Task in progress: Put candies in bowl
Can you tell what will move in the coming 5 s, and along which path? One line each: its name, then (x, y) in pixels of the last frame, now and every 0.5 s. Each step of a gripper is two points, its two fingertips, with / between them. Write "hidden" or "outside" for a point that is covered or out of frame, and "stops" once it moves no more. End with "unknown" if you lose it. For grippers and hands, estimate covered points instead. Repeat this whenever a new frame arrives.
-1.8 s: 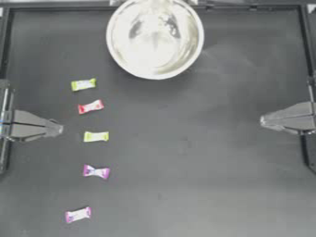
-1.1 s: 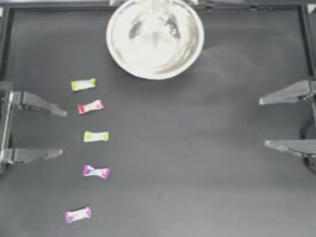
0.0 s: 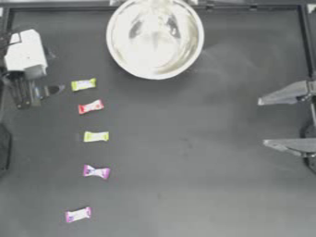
green and white wrapped candy: (83, 85) (83, 85) (83, 85) (83, 85) (83, 85) (83, 85) (85, 82) (86, 81) (95, 56) (131, 25) (149, 15)
left gripper: (55, 56)/(65, 87) (64, 63)/(69, 89) (76, 64)/(81, 89) (82, 67)/(86, 92) (84, 70)/(88, 94) (85, 75)/(88, 92) (86, 78)/(87, 86) (86, 77)/(88, 85) (94, 52)/(97, 59) (130, 22)/(132, 29) (147, 12)/(150, 19)

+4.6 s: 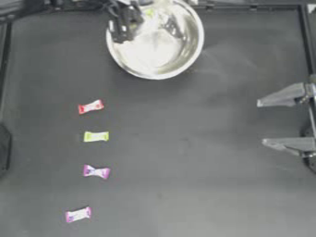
green and white wrapped candy: (144, 16) (151, 15) (149, 27) (149, 34) stops
left gripper: (142, 13)/(145, 20) (149, 12)/(152, 19) (147, 10)/(153, 29) (136, 17)/(143, 44) (113, 37)/(119, 65) (90, 56)/(95, 87) (80, 68)/(85, 95) (84, 78)/(87, 102) (88, 86)/(90, 109) (89, 91)/(93, 114) (91, 93)/(94, 116)
right gripper: (257, 103)/(262, 142) (257, 103)/(262, 142) (262, 103)/(268, 141) (265, 102)/(270, 141) (263, 102)/(269, 140) (262, 102)/(267, 140) (257, 103)/(261, 140) (254, 103)/(258, 141) (252, 104)/(256, 141) (248, 104)/(252, 140) (247, 103)/(250, 140)

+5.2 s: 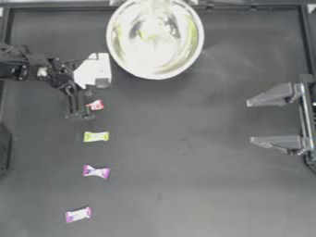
red and white wrapped candy: (91, 106) (91, 106) (91, 105) (92, 104) (102, 91) (118, 64) (134, 41) (149, 17) (156, 28) (161, 39) (165, 46)
left gripper: (91, 94)/(95, 116) (92, 95)/(96, 115) (92, 98)/(95, 113) (93, 100)/(95, 107) (101, 87)/(103, 94) (117, 60)/(118, 67) (132, 37)/(134, 44) (148, 13)/(150, 21) (141, 16)/(145, 30) (133, 19)/(138, 41) (113, 30)/(119, 56)

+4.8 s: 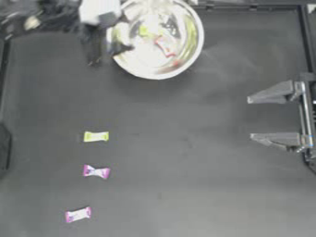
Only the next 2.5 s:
left gripper: (128, 21)/(134, 47) (91, 44)/(96, 69) (76, 69)/(79, 93) (67, 94)/(67, 116) (68, 100)/(72, 118) (81, 105)/(84, 123)

